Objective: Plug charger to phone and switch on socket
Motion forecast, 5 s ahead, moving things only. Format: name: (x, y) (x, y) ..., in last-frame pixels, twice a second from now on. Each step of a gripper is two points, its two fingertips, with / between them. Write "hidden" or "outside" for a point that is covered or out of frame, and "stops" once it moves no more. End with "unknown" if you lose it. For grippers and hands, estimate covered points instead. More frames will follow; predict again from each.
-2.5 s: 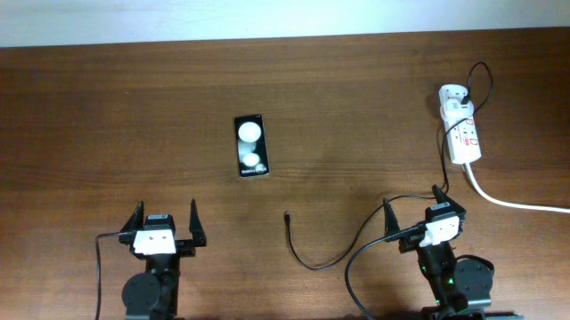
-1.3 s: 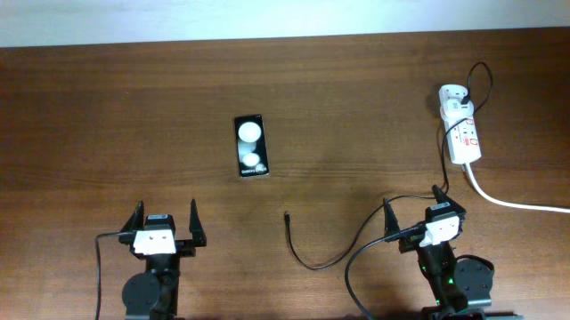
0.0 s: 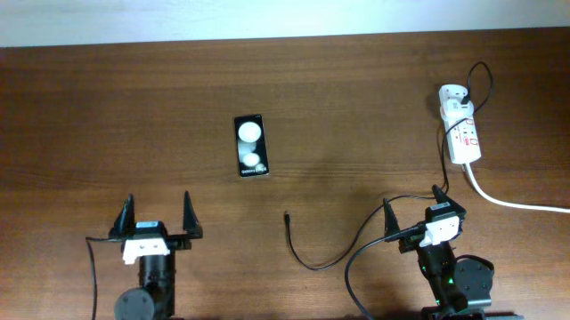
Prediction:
robot's left gripper: (135, 195)/(186, 193) (134, 171)/(193, 183) (188, 111)/(232, 116) (229, 132)/(265, 135) (229, 144)/(265, 139) (234, 149)/(271, 144) (236, 150)/(262, 147) (234, 149)/(270, 143) (236, 149)/(271, 143) (244, 148)/(280, 143) (244, 147)/(279, 144)

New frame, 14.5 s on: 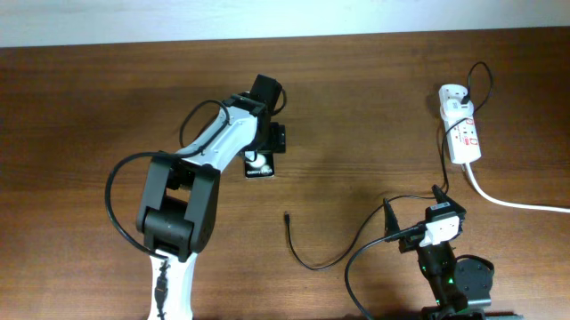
black Galaxy phone: (257, 147) (262, 154) (263, 159) (263, 160) (263, 160) (263, 160) (271, 164) (279, 164) (285, 155) (287, 137) (282, 123)
robot's left gripper: (245, 148)/(277, 146) (251, 154)/(278, 155) (252, 158)/(279, 157) (252, 158)/(279, 157) (253, 159)/(279, 158) (253, 159)/(279, 158) (259, 162)/(284, 160) (270, 165)/(294, 162) (274, 164)/(301, 163) (274, 135)/(292, 133) (290, 117)/(290, 118)
robot's right gripper: (386, 199)/(432, 187) (386, 199)/(432, 187) (386, 199)/(432, 187) (397, 195)/(445, 183) (353, 151)/(386, 151) (310, 172)/(332, 174) (278, 179)/(300, 180) (282, 171)/(293, 173) (281, 175)/(284, 176) (288, 153)/(289, 153) (285, 141)/(285, 141)

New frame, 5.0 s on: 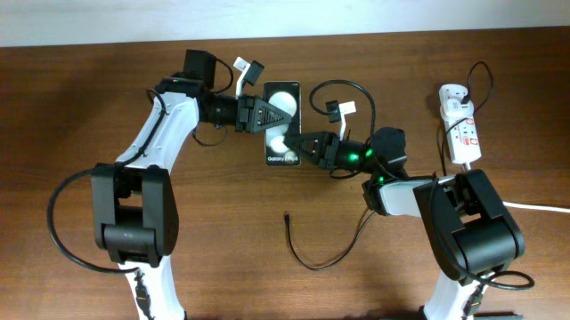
black Galaxy phone: (282, 123) (278, 115) (283, 112) (284, 114) (285, 120) (268, 162) (265, 164) (265, 164) (236, 135) (249, 146) (254, 149)
robot's left gripper: (290, 117)/(290, 118) (292, 113)/(292, 116) (290, 111)/(290, 116) (290, 113)/(291, 116) (288, 120)/(288, 120) (270, 159)/(270, 159) (264, 159)/(270, 160) (267, 160)/(268, 160) (242, 134)/(243, 134) (257, 148)/(258, 148) (258, 148)/(258, 148)
robot's right gripper: (285, 141)/(285, 141) (280, 131)/(280, 131) (286, 128)/(286, 128) (290, 129)/(290, 129) (311, 125)/(315, 130) (315, 161)/(328, 172) (316, 159)/(330, 170) (316, 159)/(330, 170) (316, 160)/(331, 171) (317, 160)/(332, 172) (326, 187)/(326, 187)

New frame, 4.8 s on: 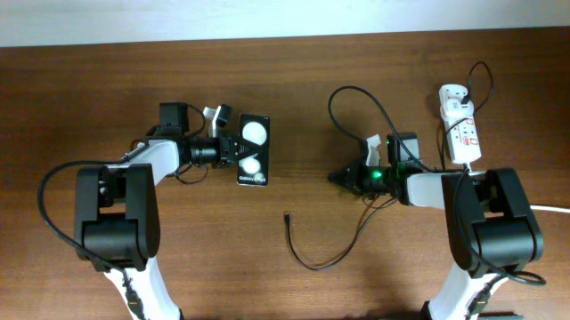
black charger cable: (388, 201) (388, 201) (388, 201) (388, 201) (388, 201) (388, 201) (384, 197) (378, 191) (374, 187) stops
robot's right gripper: (329, 177)/(329, 177) (317, 188)/(317, 188) (289, 206)/(310, 203) (277, 234)/(291, 231) (286, 228)/(292, 227) (283, 226)/(287, 225) (274, 219)/(274, 219) (254, 224)/(254, 224) (256, 218)/(257, 218) stops

